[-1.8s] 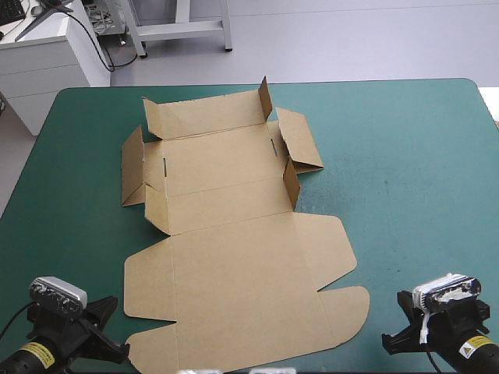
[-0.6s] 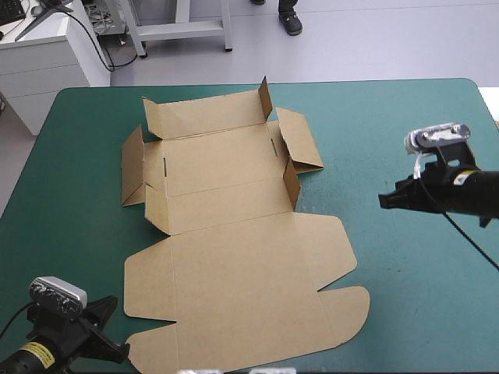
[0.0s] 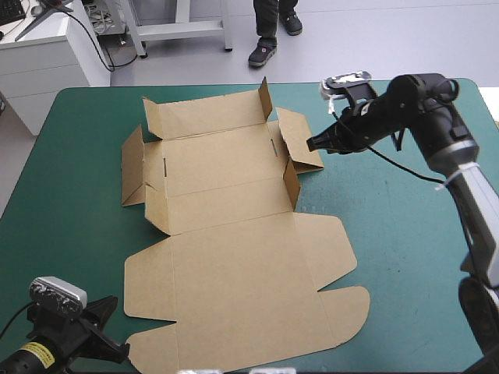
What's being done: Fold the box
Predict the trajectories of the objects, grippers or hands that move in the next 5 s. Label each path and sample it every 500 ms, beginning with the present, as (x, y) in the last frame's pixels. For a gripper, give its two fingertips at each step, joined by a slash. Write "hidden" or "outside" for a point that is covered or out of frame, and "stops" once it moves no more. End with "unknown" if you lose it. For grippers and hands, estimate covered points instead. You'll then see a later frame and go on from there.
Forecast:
brown cardboard box: (240, 231) (240, 231) (240, 231) (240, 231) (247, 233) (266, 242) (262, 256) (256, 262) stops
right gripper: (327, 151)/(343, 150) (309, 163)/(325, 160) (287, 173)/(306, 169) (288, 184)/(304, 179) (294, 184)/(302, 181) (307, 175)/(311, 172) (271, 173)/(272, 168) (255, 181)/(256, 176) (293, 160)/(300, 155) (342, 133)/(355, 128) (405, 140)/(422, 130)

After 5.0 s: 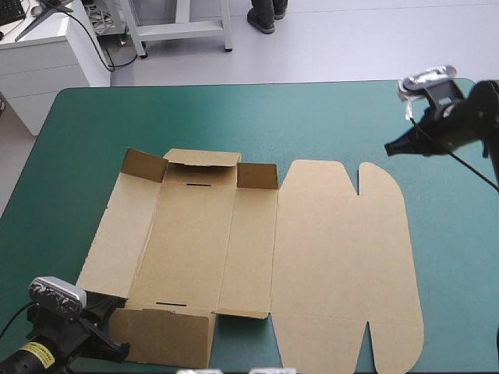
left gripper: (112, 298)/(116, 302) (112, 297)/(116, 301) (114, 275)/(117, 279) (101, 254)/(102, 263) (89, 233)/(86, 247) (77, 213)/(70, 231) (92, 226)/(84, 240) (108, 239)/(98, 249) (123, 252)/(112, 258) (124, 255)/(119, 259) (127, 240)/(123, 244)
right gripper: (409, 143)/(426, 132) (432, 242)/(448, 228) (427, 262)/(446, 247) (426, 261)/(445, 246) stops

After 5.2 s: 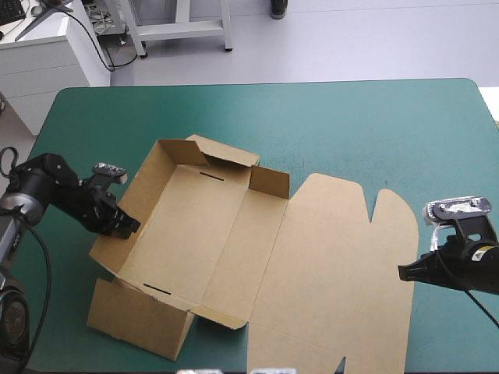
brown cardboard box: (254, 264) (267, 251) (283, 245) (304, 245) (315, 249) stops
left gripper: (129, 232)/(125, 236) (160, 175)/(156, 176) (198, 145)/(196, 149) (252, 141)/(251, 146) (273, 144)/(272, 149) (274, 146)/(273, 151) (275, 148)/(274, 154) (275, 150)/(274, 155) stops
right gripper: (423, 260)/(442, 245) (419, 258)/(439, 244) (418, 257)/(437, 243) (418, 257)/(437, 243) (414, 256)/(433, 243) (406, 252)/(423, 241) (397, 249)/(413, 240) (397, 209)/(411, 202) (401, 122)/(410, 107) (394, 114)/(400, 96) (398, 142)/(402, 127)

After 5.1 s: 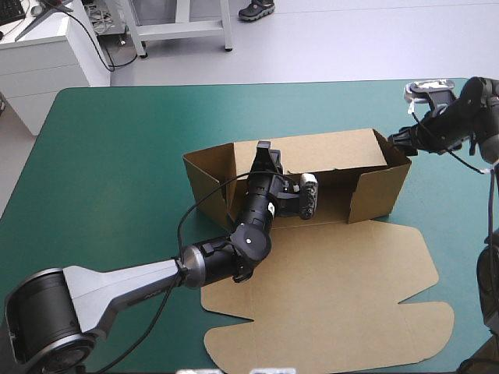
brown cardboard box: (314, 250) (314, 250) (313, 251) (313, 251) (313, 251) (313, 251) (313, 251) (314, 250) (315, 249) (311, 247) (303, 243)
left gripper: (275, 152)/(274, 157) (275, 152)/(274, 157) (275, 152)/(274, 157) (275, 152)/(274, 157) (275, 152)/(274, 157) (275, 152)/(274, 157) (275, 152)/(274, 157) (275, 152)/(274, 157) (275, 152)/(274, 157) (275, 151)/(274, 169) (302, 166)/(299, 196)
right gripper: (400, 150)/(404, 137) (390, 162)/(394, 151) (379, 173)/(383, 165) (369, 185)/(373, 178) (365, 185)/(372, 179) (361, 185)/(371, 179) (361, 183)/(374, 178) (367, 179)/(382, 175) (371, 177)/(383, 173) (367, 173)/(375, 170) (356, 166)/(363, 163)

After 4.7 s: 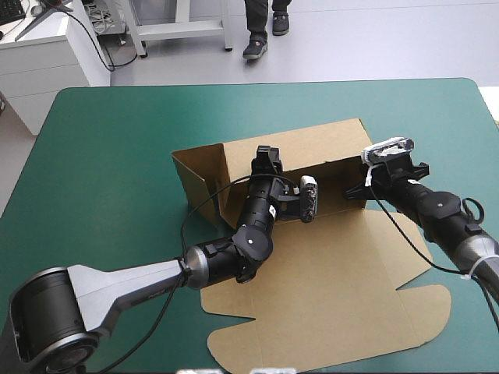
brown cardboard box: (307, 245) (300, 243) (299, 249) (298, 250) (295, 242) (294, 240) (294, 240) (294, 240) (296, 243) (294, 223) (292, 193)
left gripper: (274, 150)/(274, 179) (292, 169)/(293, 198) (175, 144)/(192, 167) (88, 134)/(115, 149) (70, 144)/(95, 154) (72, 145)/(97, 156) (74, 146)/(99, 157) (75, 148)/(100, 159) (76, 148)/(101, 160) (103, 146)/(119, 156) (142, 144)/(146, 152)
right gripper: (363, 171)/(370, 168) (352, 164)/(359, 162) (352, 165)/(358, 163) (348, 161)/(354, 159) (343, 157)/(349, 155) (346, 142)/(357, 140) (348, 134)/(365, 132) (336, 158)/(361, 156) (340, 168)/(352, 166) (353, 150)/(360, 148) (368, 123)/(374, 121)

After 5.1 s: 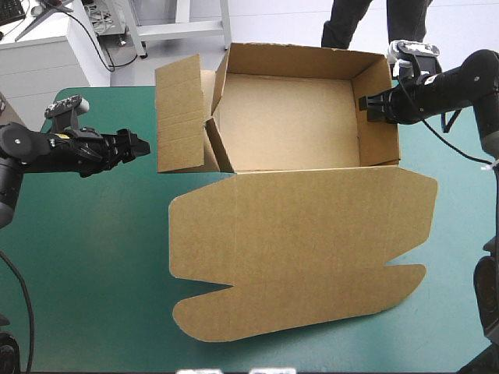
brown cardboard box: (292, 189) (272, 209) (254, 226) (242, 234) (229, 240) (227, 243) (228, 246) (239, 249) (253, 252) (263, 255) (259, 257)
left gripper: (147, 143)/(149, 151) (161, 143)/(163, 150) (169, 151)/(169, 159) (173, 151)/(173, 159) (162, 163)/(162, 170) (151, 175)/(146, 181) (141, 187)/(131, 191) (160, 185)/(151, 187) (185, 179)/(178, 179) (205, 173)/(199, 172) (210, 164)/(198, 162)
right gripper: (370, 119)/(376, 118) (339, 132)/(345, 130) (305, 145)/(312, 142) (291, 152)/(298, 150) (275, 158)/(281, 156) (271, 158)/(278, 156) (271, 157)/(278, 154) (289, 164)/(295, 162) (310, 173)/(317, 172) (327, 179)/(334, 178) (324, 173)/(337, 171)

